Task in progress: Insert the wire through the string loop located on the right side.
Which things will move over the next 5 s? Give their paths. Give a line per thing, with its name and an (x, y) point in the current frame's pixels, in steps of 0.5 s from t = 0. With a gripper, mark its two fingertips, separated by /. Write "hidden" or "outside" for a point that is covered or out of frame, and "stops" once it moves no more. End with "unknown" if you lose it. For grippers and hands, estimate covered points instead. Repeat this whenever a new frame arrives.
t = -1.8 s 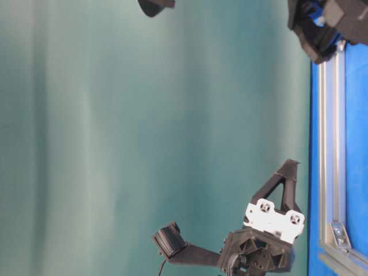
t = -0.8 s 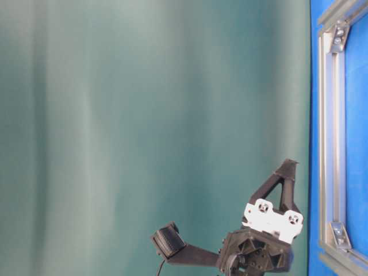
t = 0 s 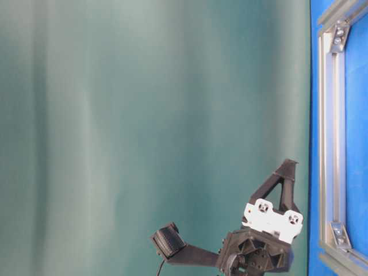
left gripper: (292, 160)/(290, 159) (292, 160)/(290, 159) (292, 160)/(290, 159) (292, 160)/(290, 159) (292, 160)/(290, 159) (292, 160)/(290, 159) (292, 160)/(290, 159) (292, 160)/(290, 159) (304, 153)/(302, 152) (320, 144)/(317, 143) (335, 96)/(333, 94)

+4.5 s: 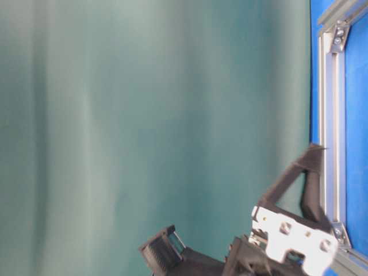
left gripper: (319, 146)/(317, 145) (335, 98)/(332, 96) (350, 50)/(348, 48) (362, 2)/(360, 1) outside outside outside outside outside outside outside

